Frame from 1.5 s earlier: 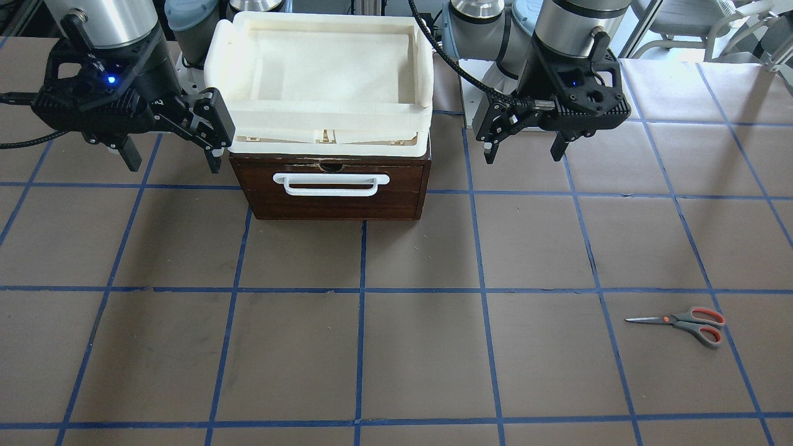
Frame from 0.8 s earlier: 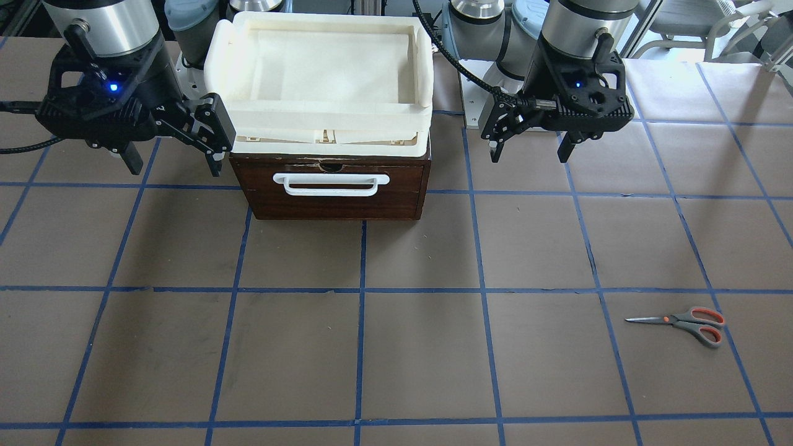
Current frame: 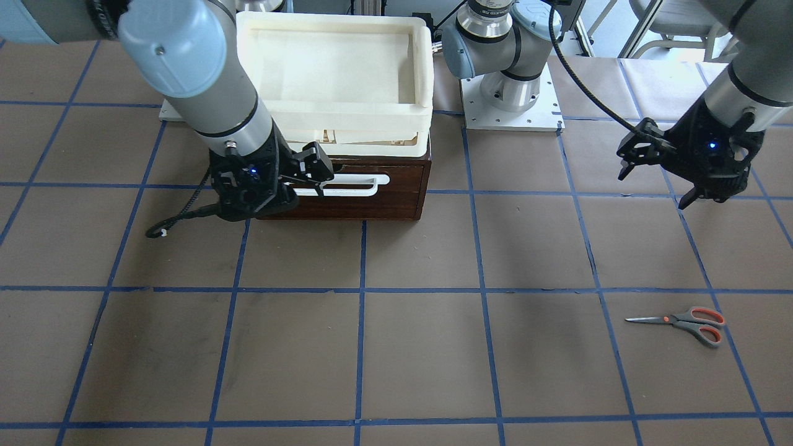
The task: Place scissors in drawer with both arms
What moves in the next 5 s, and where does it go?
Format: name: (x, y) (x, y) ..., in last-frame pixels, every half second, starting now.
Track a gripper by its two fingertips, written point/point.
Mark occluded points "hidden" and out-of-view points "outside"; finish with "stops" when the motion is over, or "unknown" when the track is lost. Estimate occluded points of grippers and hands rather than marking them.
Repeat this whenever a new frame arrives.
robot's left gripper: (674, 204)/(619, 178) (717, 246)/(675, 210) (728, 293)/(698, 252) (716, 327)/(698, 283) (694, 334)/(684, 292) (687, 333)/(679, 295) (682, 332)/(674, 297) (682, 331)/(673, 298) (680, 328)/(673, 302) (678, 327)/(672, 304) (677, 323)/(674, 308)
robot's right gripper: (316, 190)/(260, 201) (327, 182)/(286, 217) (317, 183)/(299, 230) (323, 193)/(315, 240) (328, 193)/(326, 239) (325, 190)/(325, 236) (326, 181)/(325, 228) (329, 179)/(326, 225) (328, 187)/(327, 220) (328, 194)/(327, 222) (330, 206)/(329, 234)

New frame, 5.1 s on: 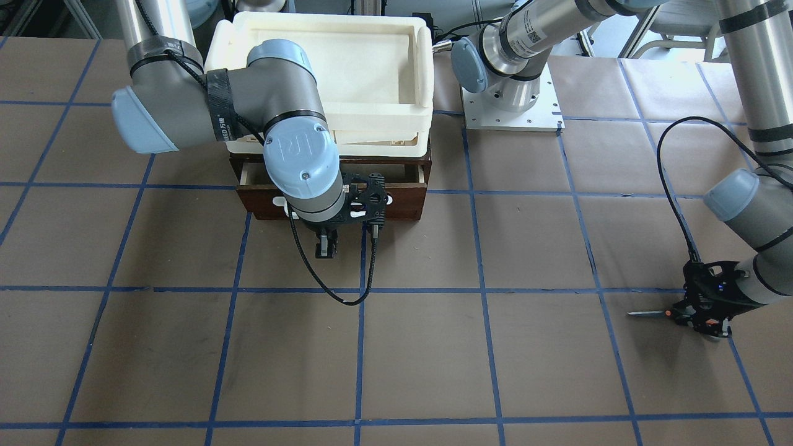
grey and orange scissors: (686, 318) (690, 317) (694, 315) (696, 311) (691, 300) (685, 289) (688, 286) (674, 278) (629, 260) (581, 243) (515, 229)
wooden drawer with white handle: (332, 168) (332, 178) (331, 187) (331, 197) (331, 206) (331, 214) stops
robot's left gripper: (678, 323)/(674, 308) (680, 322)/(677, 308) (687, 322)/(683, 307) (694, 320)/(690, 305) (690, 308)/(687, 292) (681, 297)/(678, 281) (683, 293)/(680, 277) (684, 287)/(681, 271) (644, 268)/(642, 251) (575, 251)/(572, 234) (492, 235)/(489, 218)
robot's right gripper: (331, 211)/(330, 239) (334, 228)/(333, 257) (333, 240)/(332, 270) (331, 250)/(329, 282) (332, 261)/(329, 293) (328, 274)/(325, 306) (327, 279)/(322, 314) (307, 259)/(295, 314) (234, 196)/(197, 251) (165, 119)/(97, 151) (180, 105)/(110, 108)

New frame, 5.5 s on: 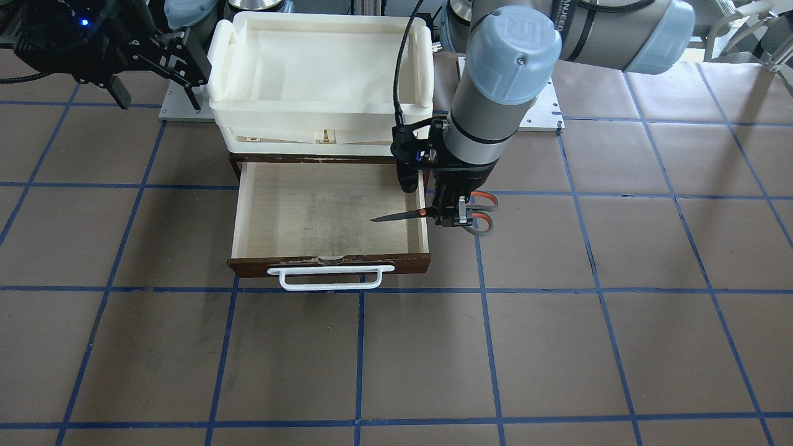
grey and orange scissors: (444, 214) (402, 208) (369, 205) (357, 210) (356, 213) stops
robot's left gripper: (420, 213)/(417, 197) (379, 205)/(377, 189) (363, 208)/(361, 192) (354, 216)/(352, 201) (353, 220)/(351, 205) (352, 220)/(350, 203) (347, 223)/(345, 199) (385, 217)/(377, 192) (498, 202)/(473, 181) (545, 165)/(502, 153) (580, 143)/(520, 138)
robot's right gripper: (202, 104)/(135, 100) (215, 102)/(148, 100) (220, 103)/(153, 101) (220, 104)/(154, 102) (220, 104)/(154, 102) (220, 106)/(153, 104) stops

